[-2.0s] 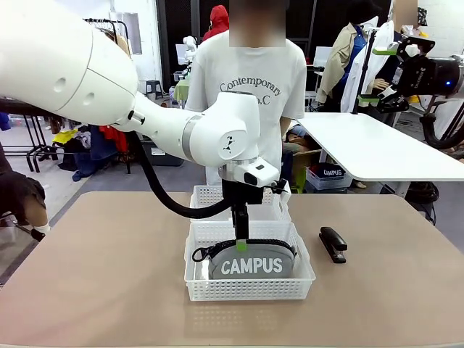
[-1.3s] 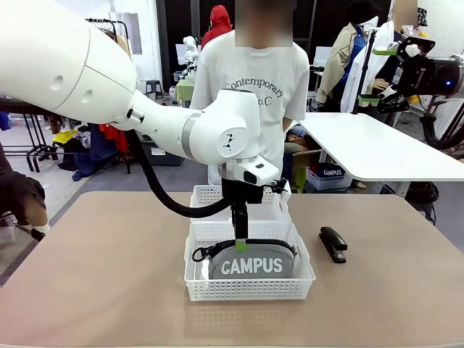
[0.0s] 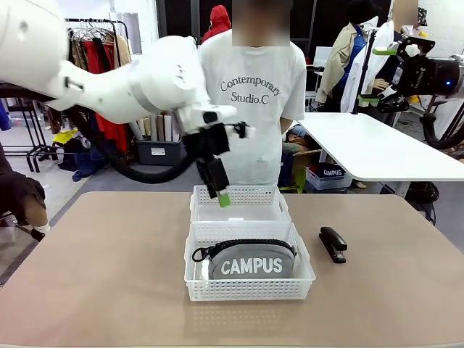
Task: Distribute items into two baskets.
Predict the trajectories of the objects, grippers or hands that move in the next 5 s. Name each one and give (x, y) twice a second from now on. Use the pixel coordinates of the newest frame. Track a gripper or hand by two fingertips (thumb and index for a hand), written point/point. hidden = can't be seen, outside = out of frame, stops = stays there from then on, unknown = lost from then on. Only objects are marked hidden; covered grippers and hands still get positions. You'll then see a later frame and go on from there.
hand on the right: outside outside outside outside outside outside (308, 181)/(312, 186) (313, 168)/(320, 167) (314, 176)/(332, 194) (311, 183)/(328, 208) (308, 180)/(324, 204)
robot's left gripper: (228, 208)/(220, 198) (194, 165)/(181, 172) (183, 162)/(169, 169) (185, 163)/(170, 170) (156, 108)/(144, 137) (126, 44)/(130, 87) (127, 59)/(131, 102) (127, 72)/(131, 113) stops

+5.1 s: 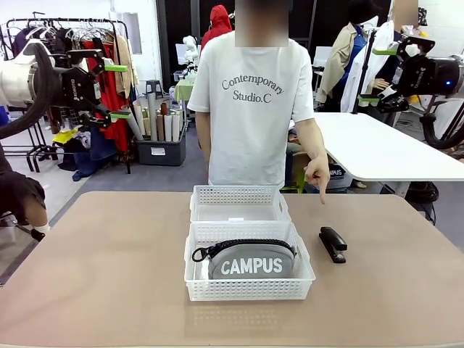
robot's right gripper: (361, 96)/(374, 53) (355, 106)/(363, 64) (350, 139)/(334, 109) (368, 157)/(341, 147) (372, 166)/(344, 161) (372, 169)/(344, 165) (374, 197)/(345, 199) (366, 219)/(336, 222) (361, 237)/(332, 241) (353, 240)/(324, 243) (348, 243)/(330, 246)

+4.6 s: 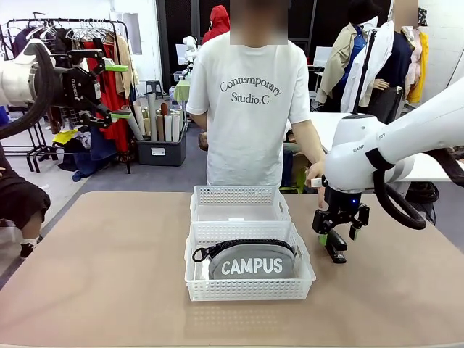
black stapler: (334, 244) (334, 243) (334, 242) (333, 197) (331, 151) (326, 118) (324, 105) stops
hand on the right: (308, 183)/(321, 207) (309, 179)/(321, 202) (310, 175)/(321, 197) outside outside outside outside outside outside (272, 137)/(277, 144) (252, 149)/(255, 177)
robot's right gripper: (352, 239)/(324, 243) (347, 244)/(332, 247) (344, 242)/(334, 244) (344, 200)/(333, 200) (345, 152)/(333, 151) (339, 112)/(328, 110) (337, 101)/(326, 99) stops

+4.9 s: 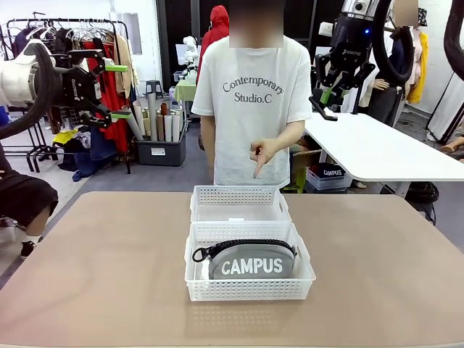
black stapler: (323, 104) (320, 107) (317, 109) (278, 122) (245, 143) (237, 167) (236, 184) (235, 197) (235, 211) (237, 215) (239, 215)
robot's right gripper: (337, 103)/(325, 101) (337, 103)/(325, 101) (330, 107)/(319, 106) (291, 119)/(284, 121) (255, 138)/(251, 143) (244, 161)/(244, 167) (246, 171)/(246, 177) (246, 181)/(247, 188) (242, 204)/(244, 210) (245, 209)/(246, 215) (246, 204)/(248, 215)

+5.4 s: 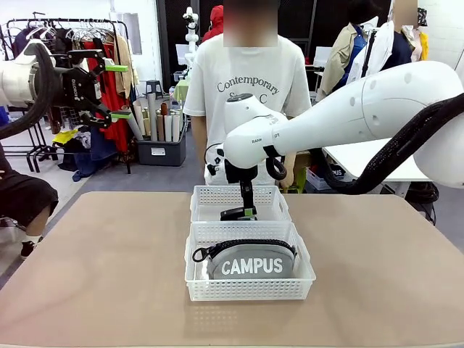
robot's right gripper: (248, 196)/(248, 213) (249, 192)/(248, 207) (249, 192)/(247, 208) (248, 192)/(247, 208) (253, 191)/(250, 202) (276, 164)/(261, 165) (294, 145)/(277, 130) (293, 142)/(277, 124) (297, 129)/(283, 103) (318, 97)/(309, 64) (336, 98)/(333, 62)

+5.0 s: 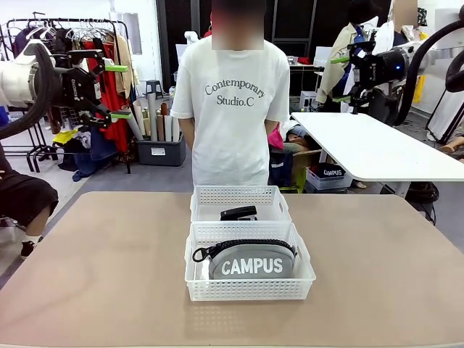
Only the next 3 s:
robot's right gripper: (336, 98)/(333, 62) (349, 95)/(349, 58) stops

